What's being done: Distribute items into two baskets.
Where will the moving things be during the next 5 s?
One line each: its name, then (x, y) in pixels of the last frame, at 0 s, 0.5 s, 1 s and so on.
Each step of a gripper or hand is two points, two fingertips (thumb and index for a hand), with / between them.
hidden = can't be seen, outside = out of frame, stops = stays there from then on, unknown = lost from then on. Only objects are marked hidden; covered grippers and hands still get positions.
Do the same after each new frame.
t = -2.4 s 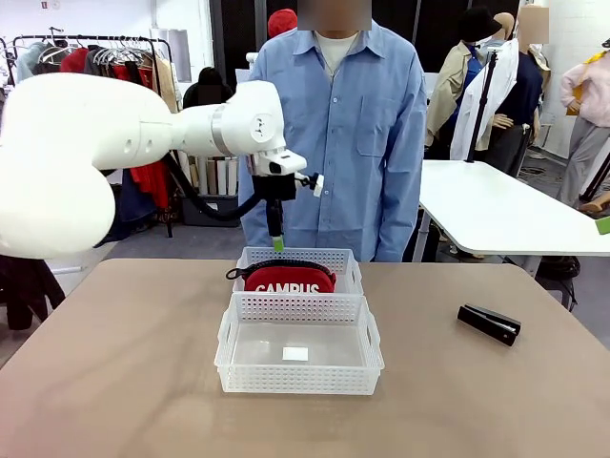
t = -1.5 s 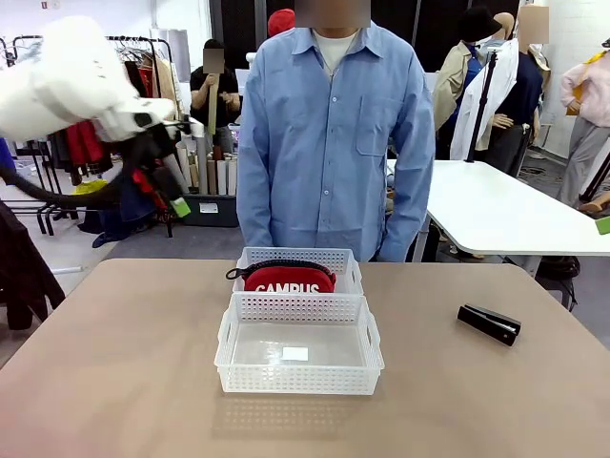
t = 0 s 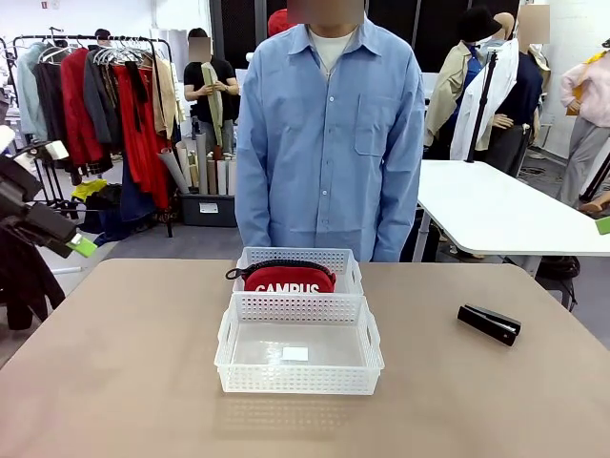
hand on the right: outside (367, 254)/(375, 258) (417, 222)/(438, 229) (432, 242)/(466, 258) (429, 254)/(464, 274) (427, 255)/(461, 275) (427, 255)/(462, 275) (428, 255)/(463, 275) (429, 255)/(463, 276) (426, 257)/(459, 277) (425, 259)/(457, 279)
robot's right gripper: outside/(599, 226) outside/(599, 226) outside/(599, 226) outside/(599, 226) outside/(599, 226) outside/(594, 224) (588, 231)/(574, 230) (560, 241)/(545, 241) (543, 246)/(519, 249) (531, 262)/(505, 266) (524, 280)/(500, 289)

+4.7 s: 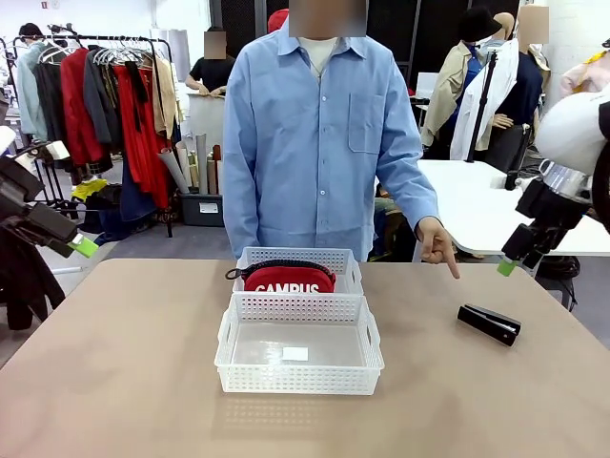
black stapler: (489, 324) (489, 324) (489, 324) (489, 324) (489, 324) (489, 324) (487, 324) (484, 323) (484, 323) (488, 313) (499, 286)
hand on the right: (425, 258)/(457, 278) (424, 260)/(457, 281) (424, 260)/(457, 281) (425, 261)/(457, 282) (425, 263)/(456, 284) (425, 264)/(456, 285) (408, 260)/(427, 276) (380, 254)/(378, 260) outside outside outside
robot's right gripper: (528, 270)/(503, 275) (521, 288)/(498, 298) (516, 297)/(497, 310) (510, 309)/(492, 322) (503, 315)/(486, 329) (502, 314)/(484, 328) (500, 318)/(485, 330) (493, 321)/(486, 327) (493, 321)/(486, 327) (494, 319)/(487, 326) (508, 282)/(502, 287)

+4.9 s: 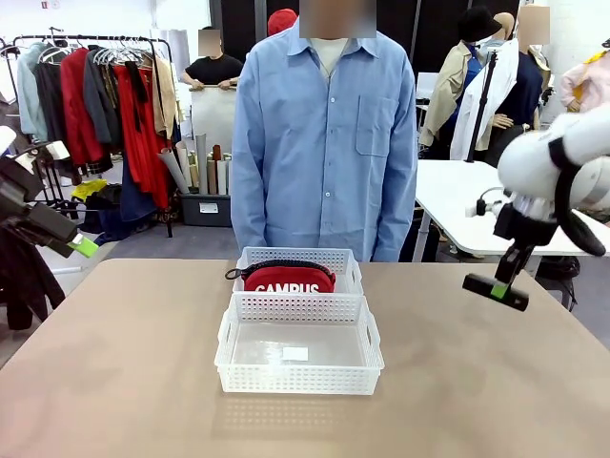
black stapler: (496, 292) (514, 260) (518, 245) (517, 248) (517, 248) (517, 248) (517, 248) (511, 249) (480, 252) (443, 257) (404, 259)
hand on the left: outside outside outside (291, 229)/(289, 237) (308, 223)/(305, 237) (310, 241)/(300, 267) (305, 246)/(293, 273) stops
robot's right gripper: (504, 291)/(497, 296) (521, 257)/(516, 263) (524, 243)/(520, 249) (523, 246)/(519, 252) (523, 246)/(519, 252) (522, 246)/(519, 252) (522, 246)/(519, 252) (519, 246)/(515, 253) (485, 249)/(482, 257) (447, 251)/(446, 261) (406, 255)/(406, 266)

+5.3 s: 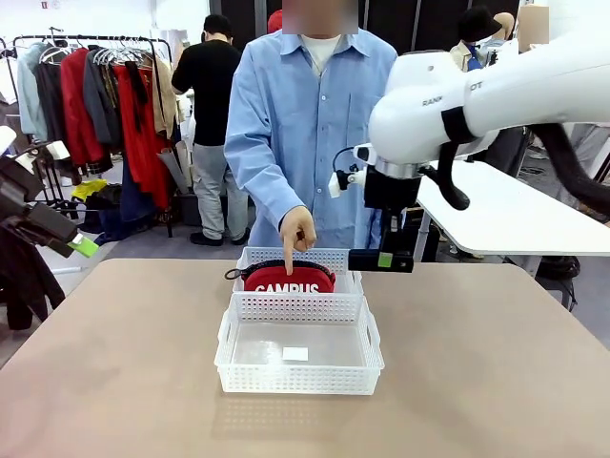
black stapler: (380, 260) (349, 273) (328, 290) (316, 306) (310, 321) (308, 336) (307, 347) (309, 350) (312, 356) stops
hand on the left: (301, 248)/(290, 275) (301, 249)/(288, 275) (300, 246)/(288, 271) (290, 235)/(281, 252) outside outside outside outside outside outside outside
robot's right gripper: (383, 255)/(383, 266) (349, 266)/(349, 277) (329, 284)/(331, 296) (321, 297)/(322, 310) (314, 315)/(314, 328) (312, 334)/(311, 347) (310, 340)/(310, 353) (312, 343)/(311, 356) (314, 341)/(314, 362) (314, 329)/(314, 358) (319, 313)/(320, 343)

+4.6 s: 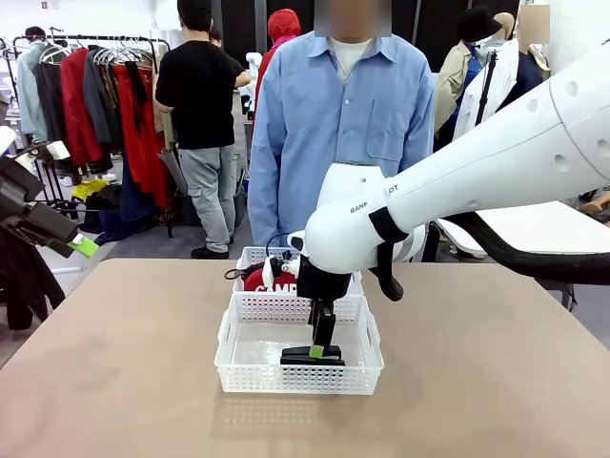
robot's right gripper: (314, 326)/(314, 355) (321, 311)/(322, 341) (324, 311)/(325, 341) (323, 311)/(325, 341) (323, 311)/(325, 341) (334, 302)/(334, 331) (389, 286)/(383, 317) (492, 281)/(491, 311) (567, 256)/(566, 282) (607, 240)/(602, 257) outside

